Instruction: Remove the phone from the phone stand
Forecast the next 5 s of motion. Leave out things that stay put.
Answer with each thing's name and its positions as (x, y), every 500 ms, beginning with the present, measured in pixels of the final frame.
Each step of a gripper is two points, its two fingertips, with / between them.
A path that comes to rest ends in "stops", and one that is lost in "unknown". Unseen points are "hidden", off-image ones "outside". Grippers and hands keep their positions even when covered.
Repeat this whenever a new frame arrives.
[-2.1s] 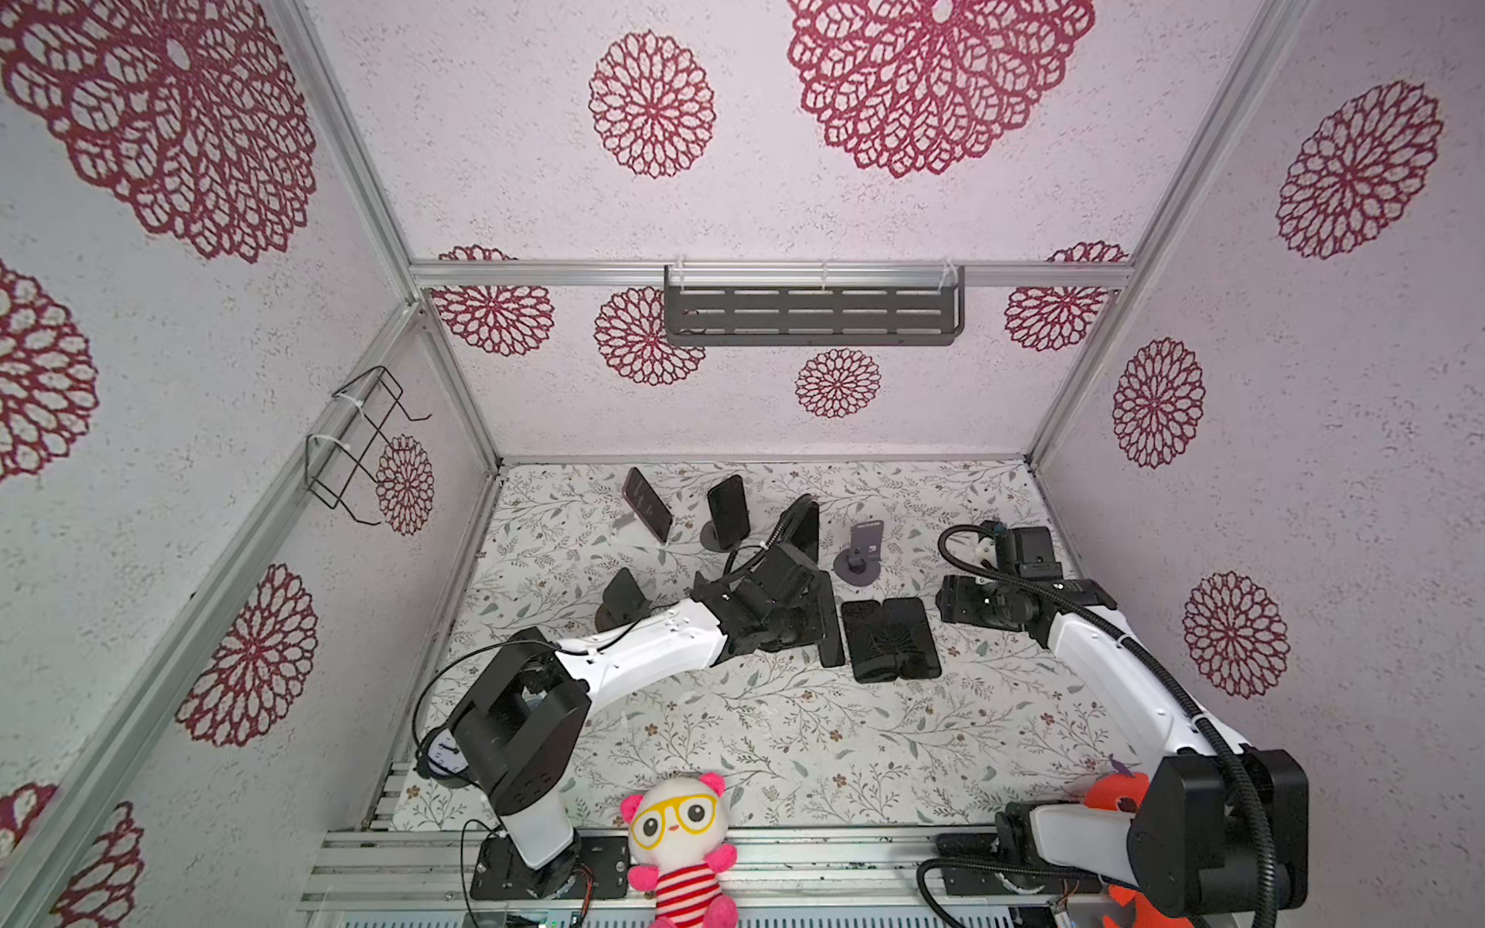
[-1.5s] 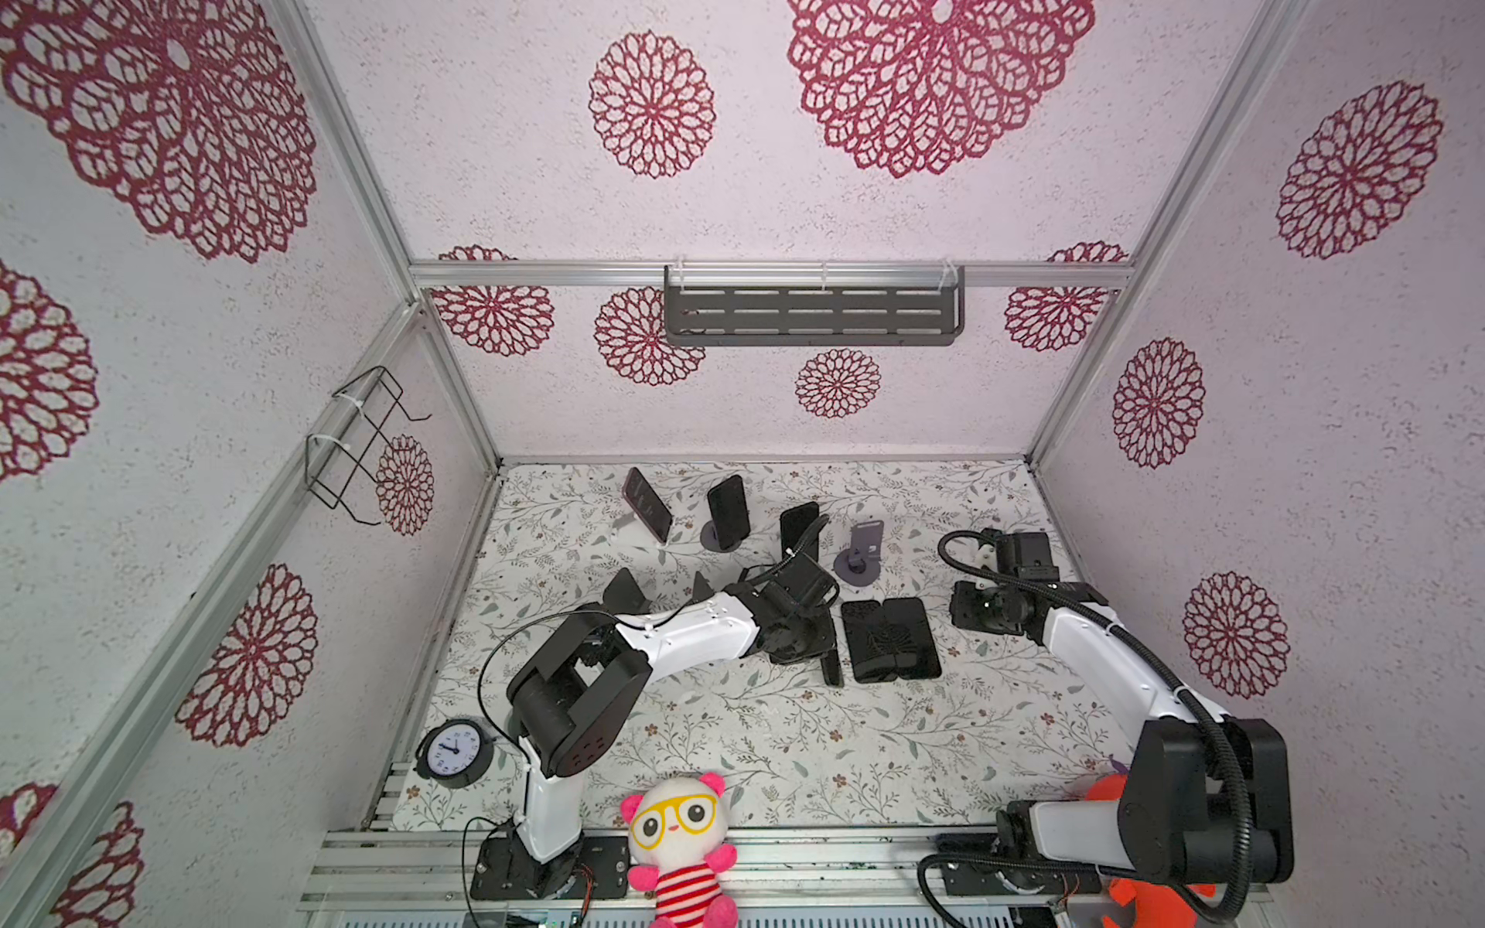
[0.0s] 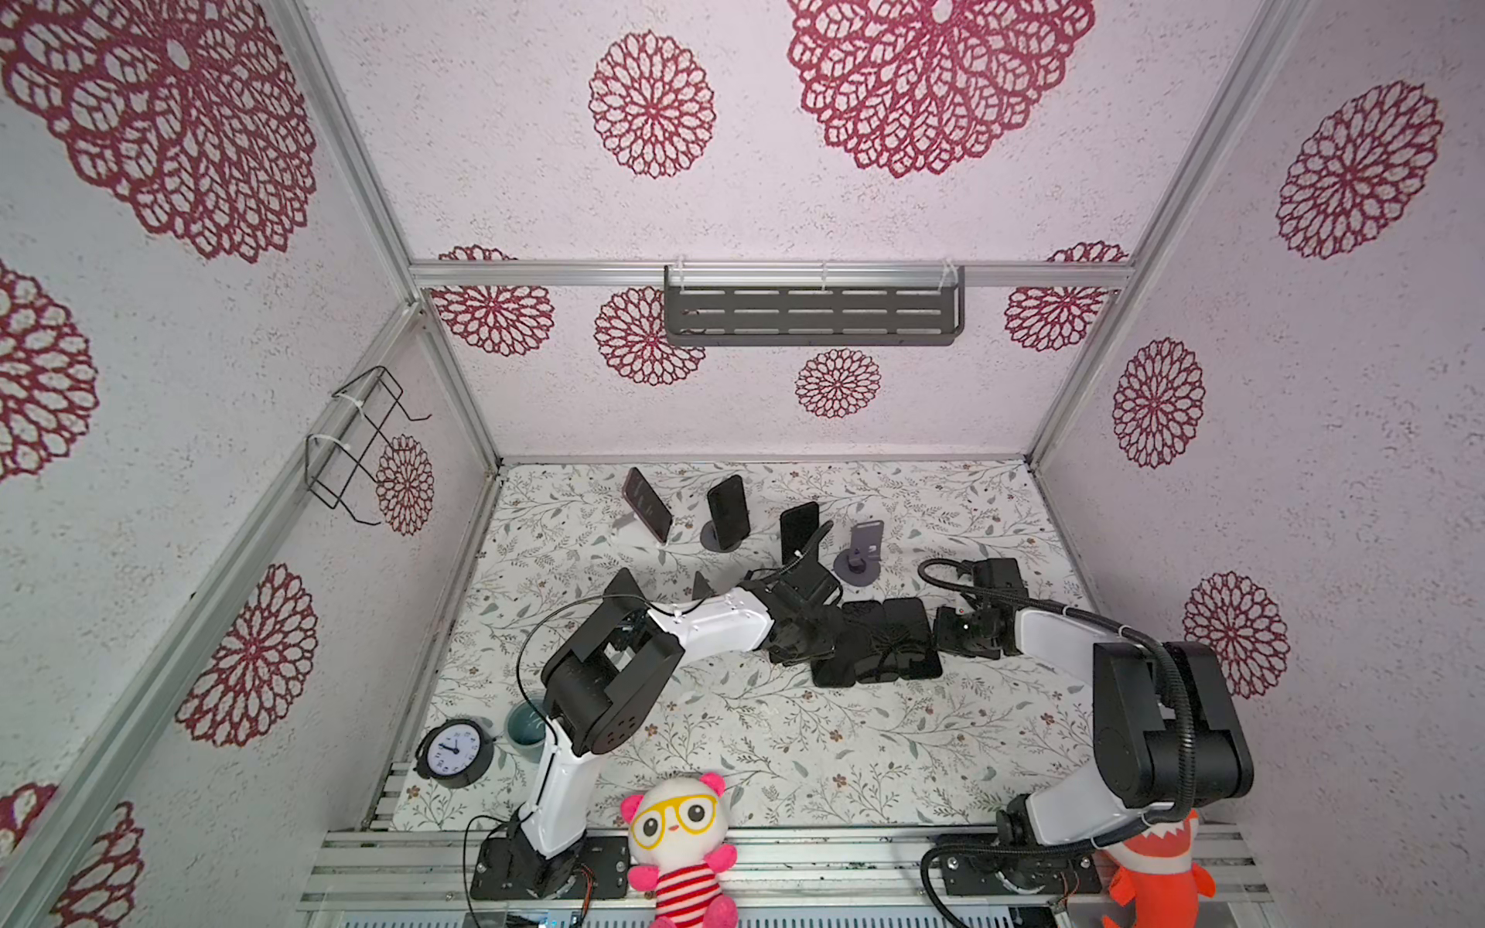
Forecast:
black phone: (798, 536) (798, 536) (798, 536) (798, 536) (798, 536) (798, 536) (798, 536) (799, 533) (800, 530) (807, 544) (815, 569)
robot's left gripper: (808, 653)/(829, 647) (802, 651)/(831, 645) (775, 605)/(814, 603) (666, 570)/(710, 562) (623, 598)/(685, 583) (620, 618)/(681, 606) (615, 623)/(676, 610) (613, 625)/(675, 612) (622, 613)/(684, 604) (678, 593)/(719, 593) (753, 580)/(784, 589)
robot's right gripper: (939, 638)/(940, 638) (938, 639)/(943, 640) (934, 628)/(949, 631) (891, 581)/(921, 580) (801, 557)/(852, 538) (779, 536)/(829, 521) (776, 531)/(821, 518) (779, 528)/(816, 517) (781, 523)/(819, 515) (790, 513)/(830, 506) (802, 552)/(840, 545)

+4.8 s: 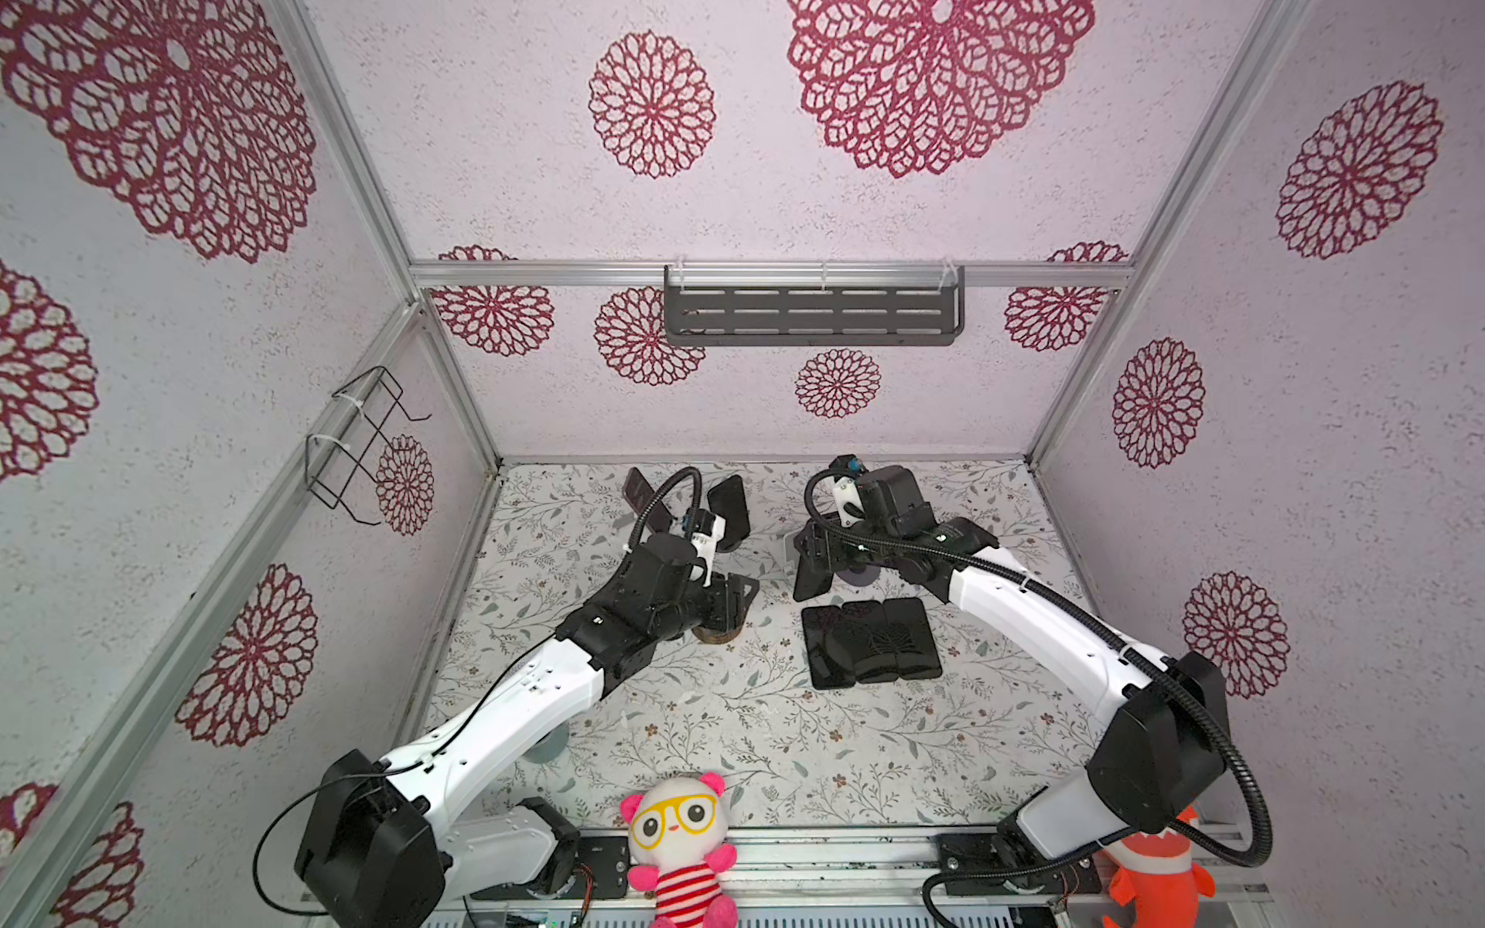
black phone: (814, 559) (817, 585) (821, 585) (821, 588) (821, 589) (820, 591) (809, 581) (793, 591) (788, 620) (787, 635) (790, 642)
robot's left gripper: (726, 581)/(758, 587) (777, 574)/(803, 584) (802, 582)/(818, 589) (815, 585)/(820, 588) (815, 587)/(820, 589) (812, 591)/(817, 594) (806, 588)/(812, 590) (780, 589)/(786, 589) (778, 617)/(784, 616) (781, 634)/(787, 632) (781, 641)/(787, 639)
robot's right gripper: (798, 541)/(838, 533) (802, 565)/(839, 560) (808, 565)/(844, 562) (805, 563)/(841, 560) (800, 561)/(847, 559) (809, 553)/(858, 550) (908, 552)/(951, 553) (965, 615)/(968, 615) (955, 628)/(957, 629) stops

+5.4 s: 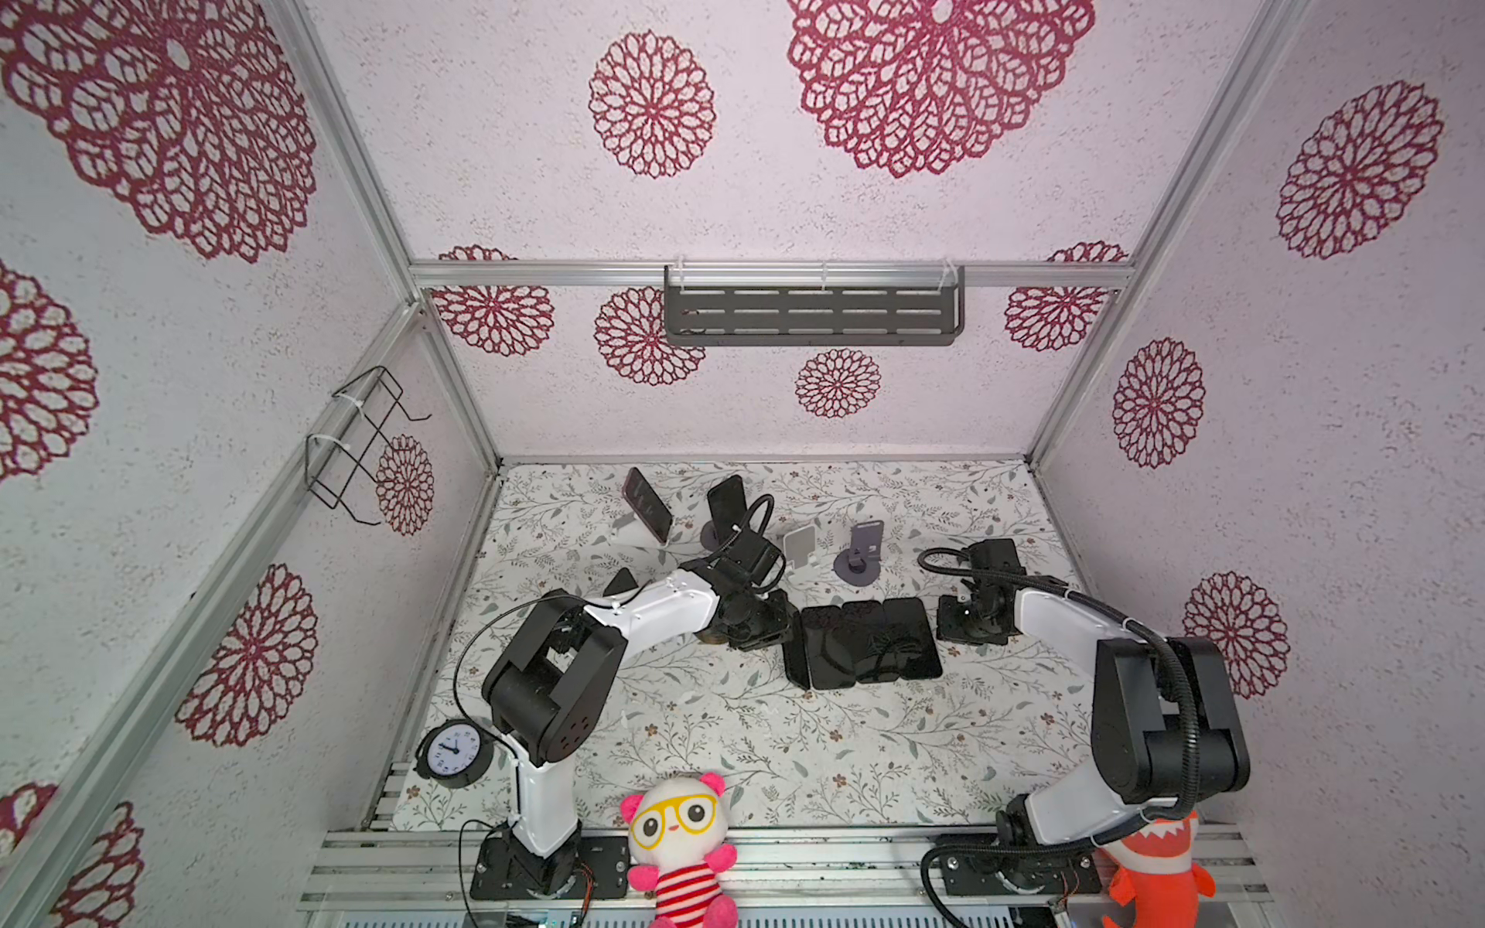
robot's left gripper: (785, 639)/(791, 637) (786, 638)/(791, 636) (775, 643)/(787, 639) (764, 649)/(786, 643) (763, 648)/(791, 642) (769, 619)/(798, 615) (757, 557)/(794, 561) (654, 493)/(699, 492) (672, 472)/(706, 476) (702, 488)/(730, 493) (714, 491)/(726, 494)
robot's right gripper: (948, 630)/(950, 630) (943, 640)/(945, 640) (936, 638)/(938, 638) (937, 638)/(939, 638) (936, 637)/(940, 638) (936, 618)/(957, 621) (939, 592)/(979, 598) (938, 594)/(980, 601) (935, 604)/(976, 611) stops

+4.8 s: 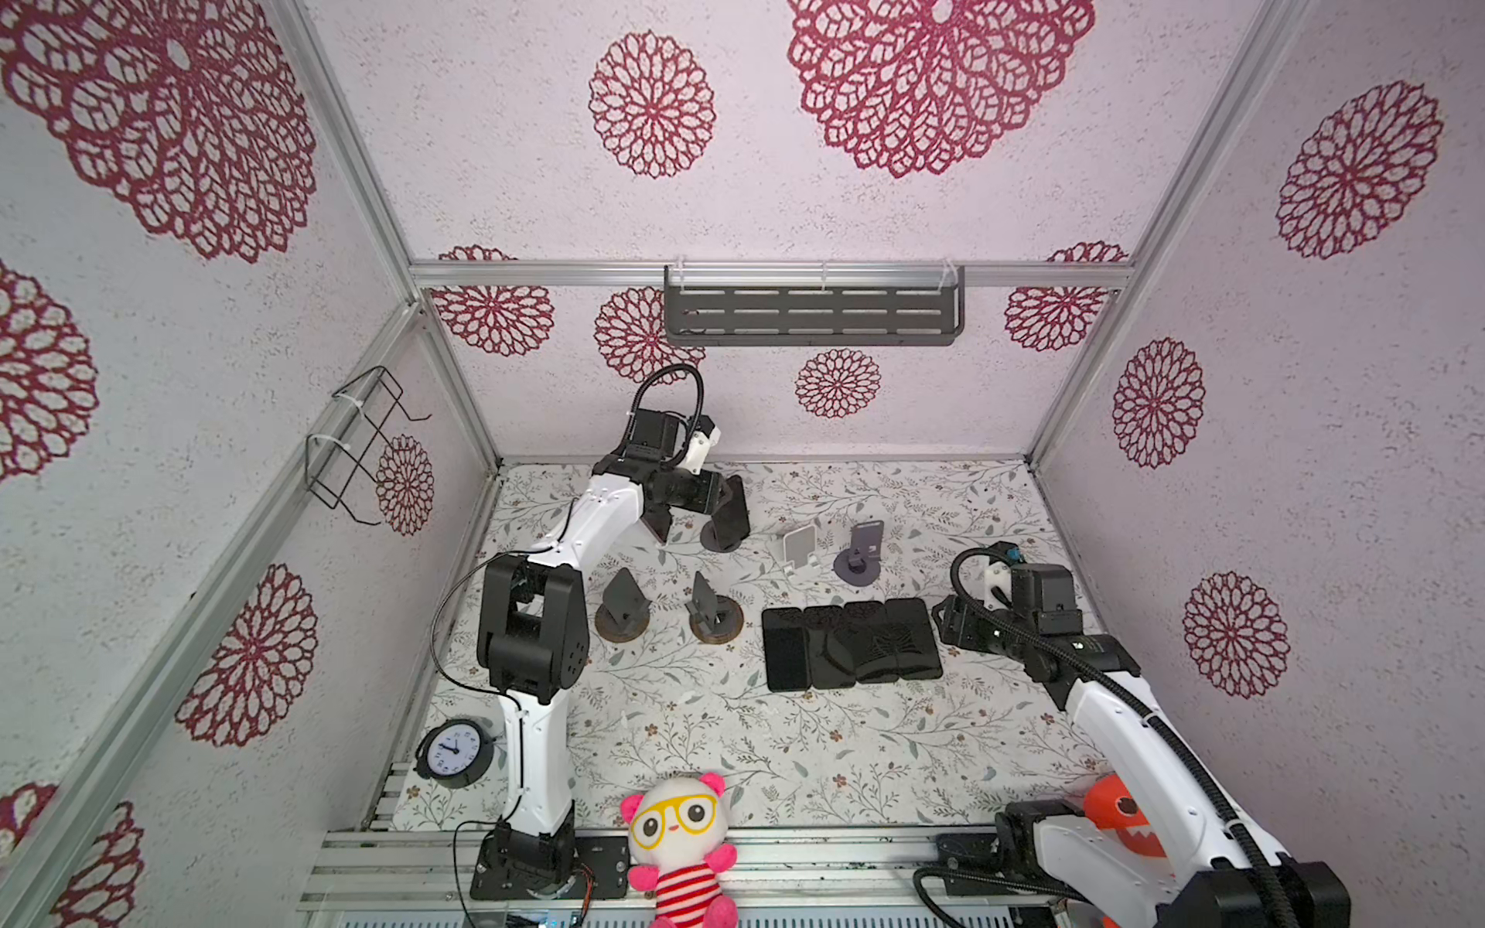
black phone: (729, 508) (729, 504) (731, 492) (758, 478) (783, 545) (794, 578) (794, 584) (794, 585) (872, 601) (945, 608) (962, 623)
robot's left gripper: (712, 491)/(730, 495) (716, 492)/(722, 494) (719, 480)/(724, 481) (737, 456)/(742, 456) (757, 524)/(761, 522) (772, 558)/(775, 556) (773, 561)/(776, 559) (772, 561)/(775, 560) (757, 563)/(779, 552) (738, 557)/(762, 546) (734, 553)/(760, 544)
robot's right gripper: (934, 612)/(975, 619) (937, 612)/(979, 619) (938, 612)/(980, 619) (932, 585)/(972, 589) (869, 572)/(908, 562) (797, 605)/(843, 579) (781, 611)/(823, 585) (782, 610)/(817, 589) (842, 605)/(879, 588) (941, 624)/(982, 616) (949, 639)/(989, 633)

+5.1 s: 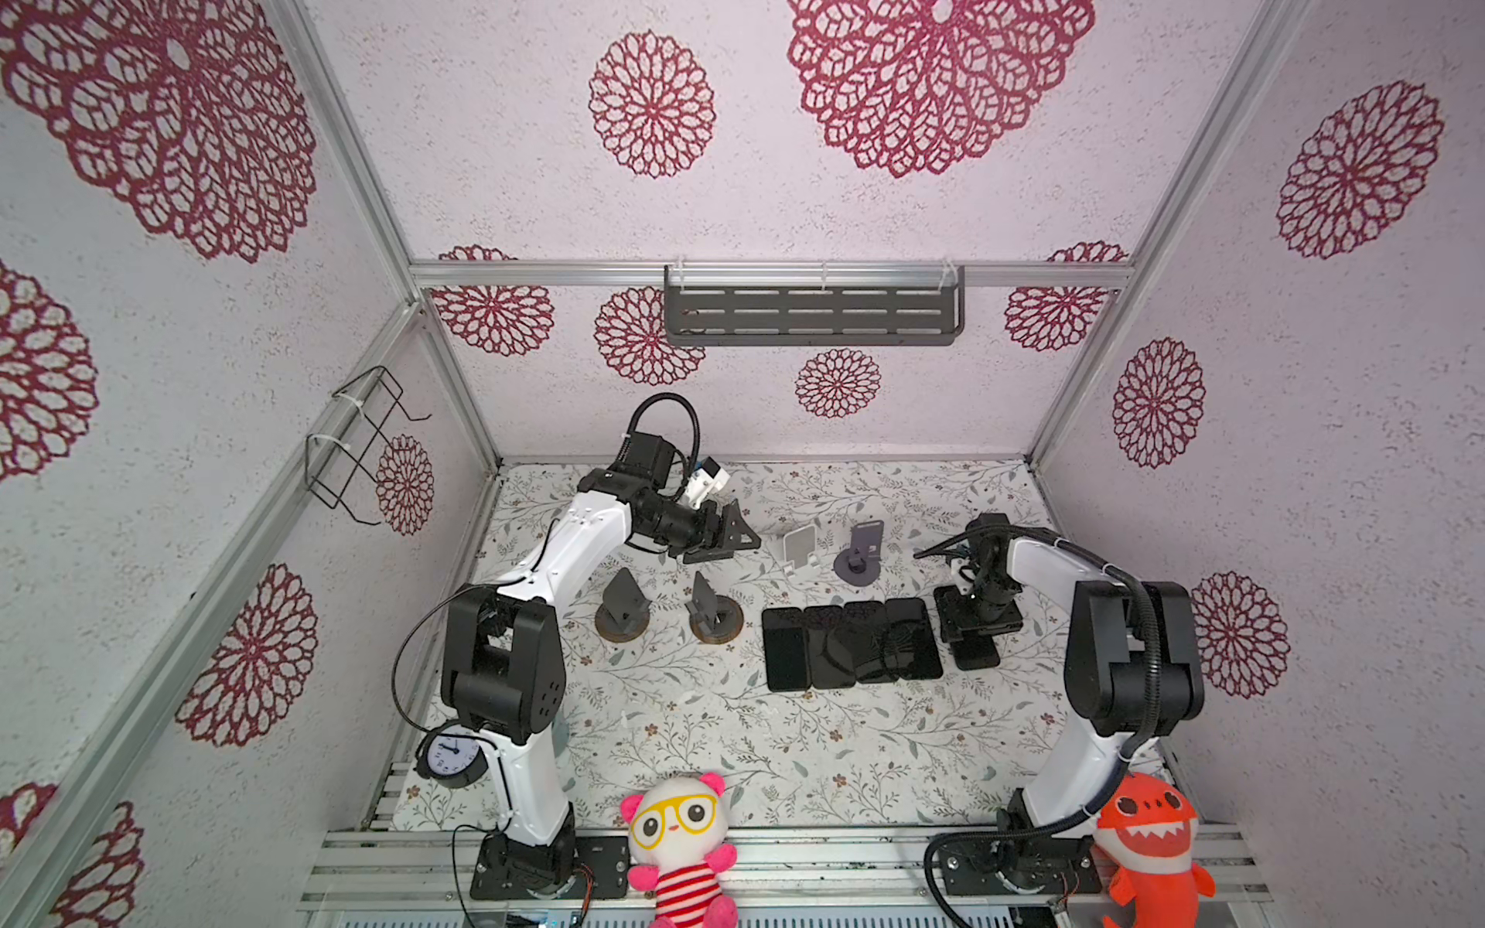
robot's left gripper: (734, 553)/(760, 544) (730, 555)/(757, 546) (729, 556)/(756, 547) (728, 556)/(756, 547) (728, 555)/(755, 547) (728, 556)/(755, 547) (727, 557)/(755, 548) (720, 555)/(749, 546) (677, 524)/(710, 515) (588, 466)/(635, 454) (598, 479)/(626, 470)
robot's right gripper: (947, 639)/(987, 634) (945, 643)/(985, 638) (944, 637)/(989, 633) (1007, 614)/(1019, 615) (991, 628)/(1004, 629) (982, 629)/(996, 629) (976, 630)/(990, 631) (978, 609)/(1007, 611) (950, 579)/(990, 580) (929, 608)/(972, 611) (926, 626)/(968, 631)

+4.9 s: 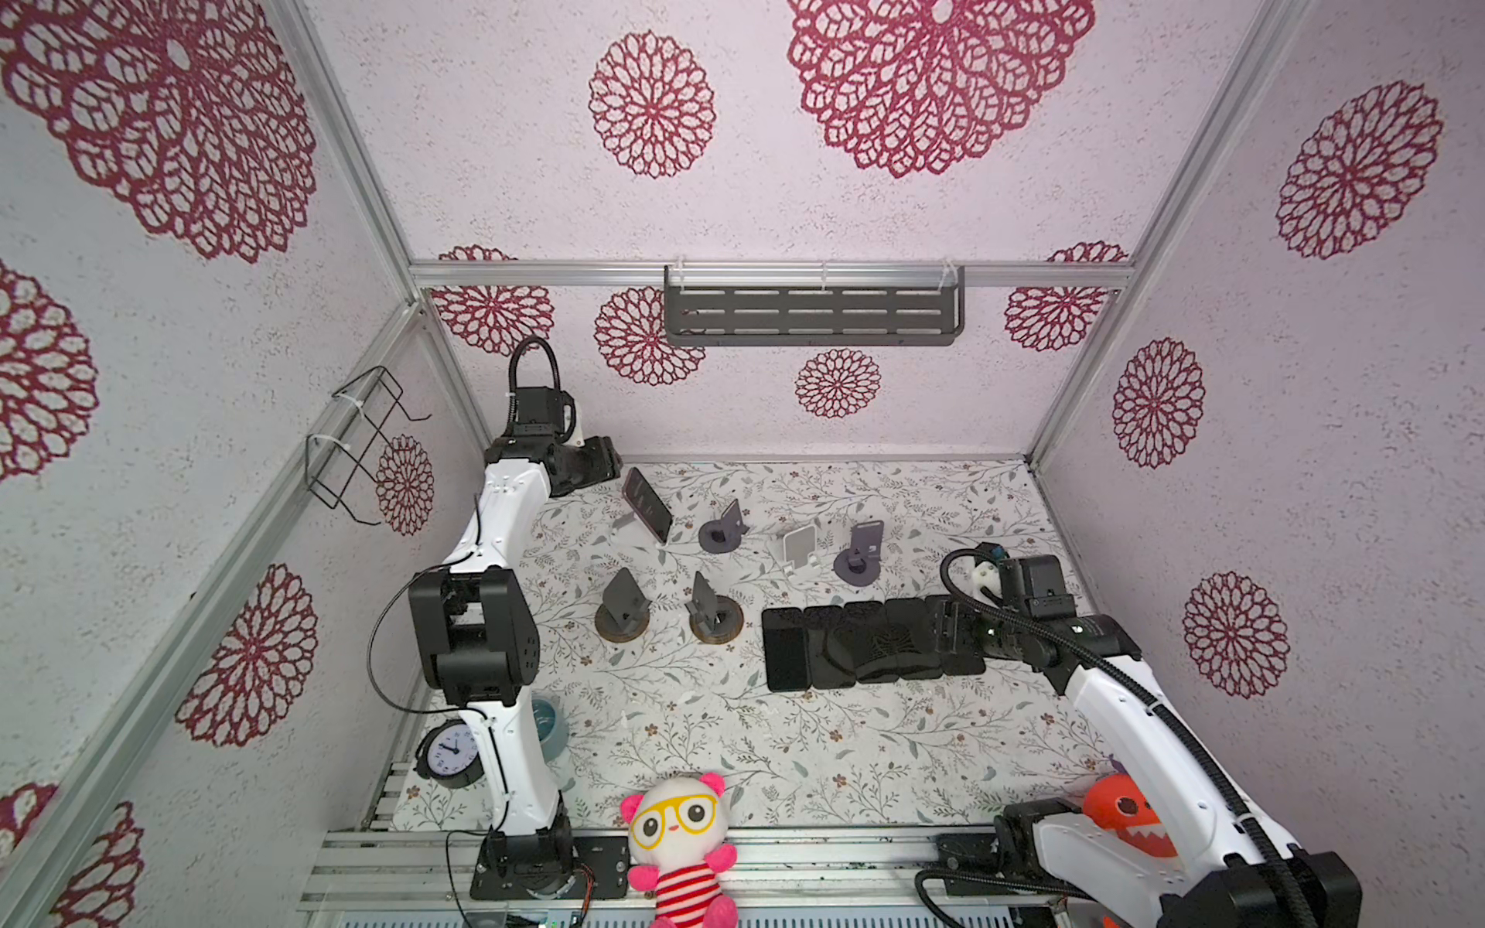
dark phone with pinkish edge: (647, 503) (647, 503) (647, 503) (647, 503) (647, 503) (647, 503) (651, 483) (725, 531) (780, 577) (797, 595) (798, 596)
robot's left gripper: (590, 473)/(622, 462) (615, 479)/(631, 472) (626, 502)/(641, 497) (622, 499)/(642, 493) (629, 488)/(634, 486) (630, 487)/(634, 485) (629, 467)/(634, 466) (690, 490)/(694, 488) (752, 547)/(755, 545) (764, 560)/(767, 557) (765, 559)/(767, 557)
robot's right gripper: (926, 624)/(968, 630) (926, 633)/(967, 639) (924, 634)/(965, 640) (923, 635)/(964, 641) (923, 637)/(964, 642) (922, 637)/(963, 642) (905, 606)/(946, 605) (840, 592)/(878, 574) (806, 602)/(846, 571) (782, 605)/(823, 573) (780, 604)/(816, 579)

